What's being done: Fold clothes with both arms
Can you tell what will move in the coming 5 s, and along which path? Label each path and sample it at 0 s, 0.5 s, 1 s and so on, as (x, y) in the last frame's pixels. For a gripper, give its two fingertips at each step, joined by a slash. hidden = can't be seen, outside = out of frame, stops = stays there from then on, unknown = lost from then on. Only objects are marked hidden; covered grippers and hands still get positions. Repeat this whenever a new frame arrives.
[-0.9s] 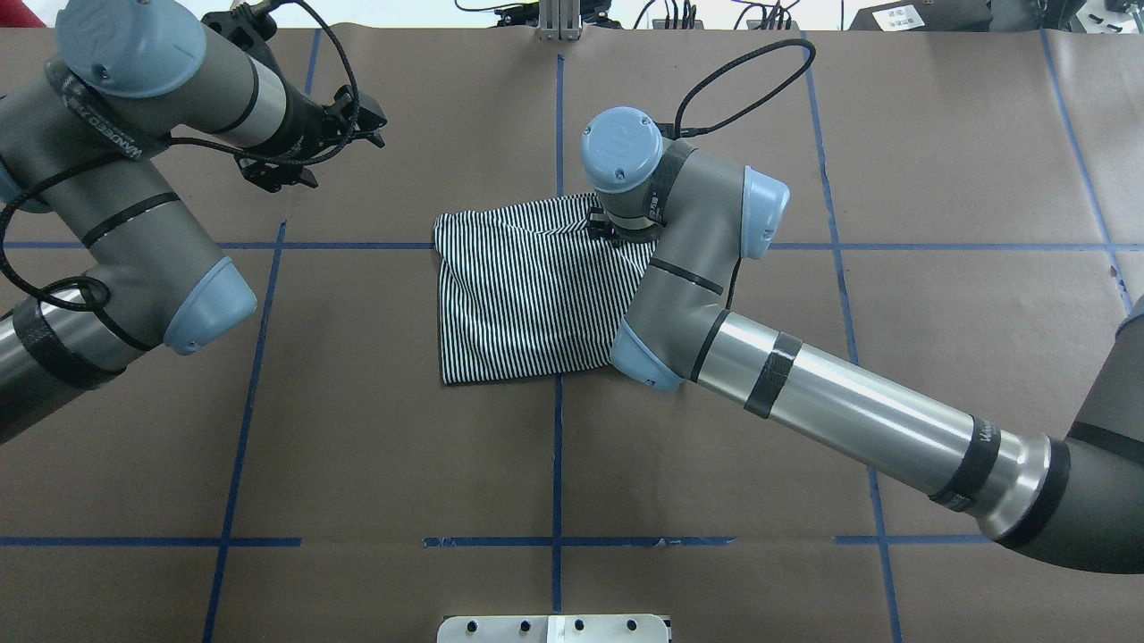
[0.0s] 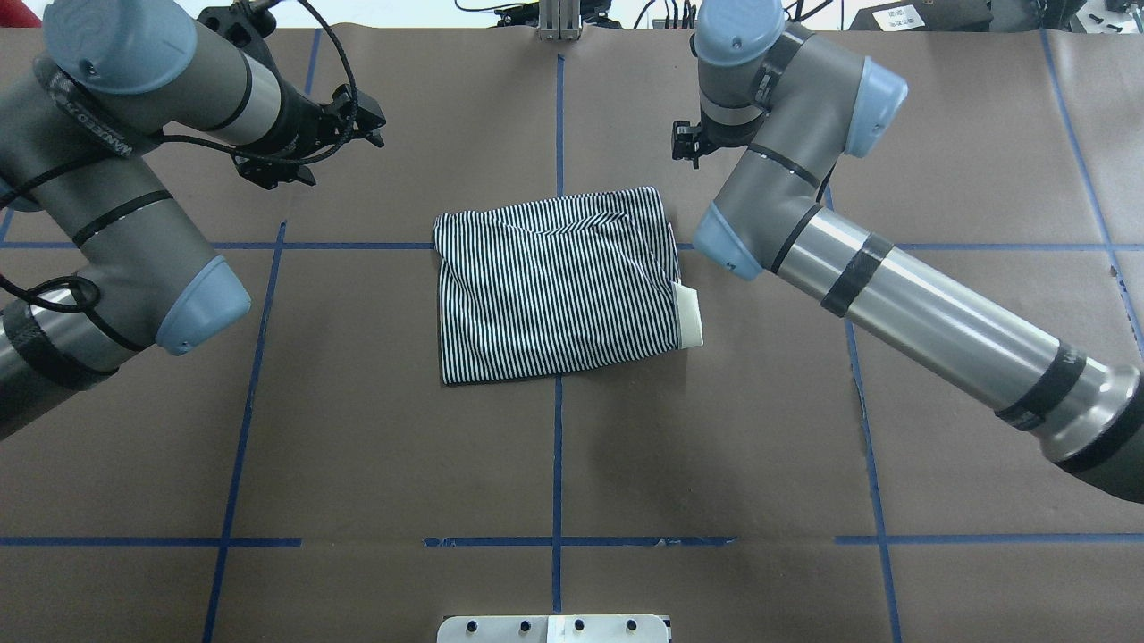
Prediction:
robot's left gripper: (309, 178)/(372, 145) (142, 142)/(219, 133) outside outside outside outside outside outside outside outside outside
robot's right gripper: (703, 160)/(767, 153) (862, 124)/(930, 115) outside outside outside outside outside outside stops

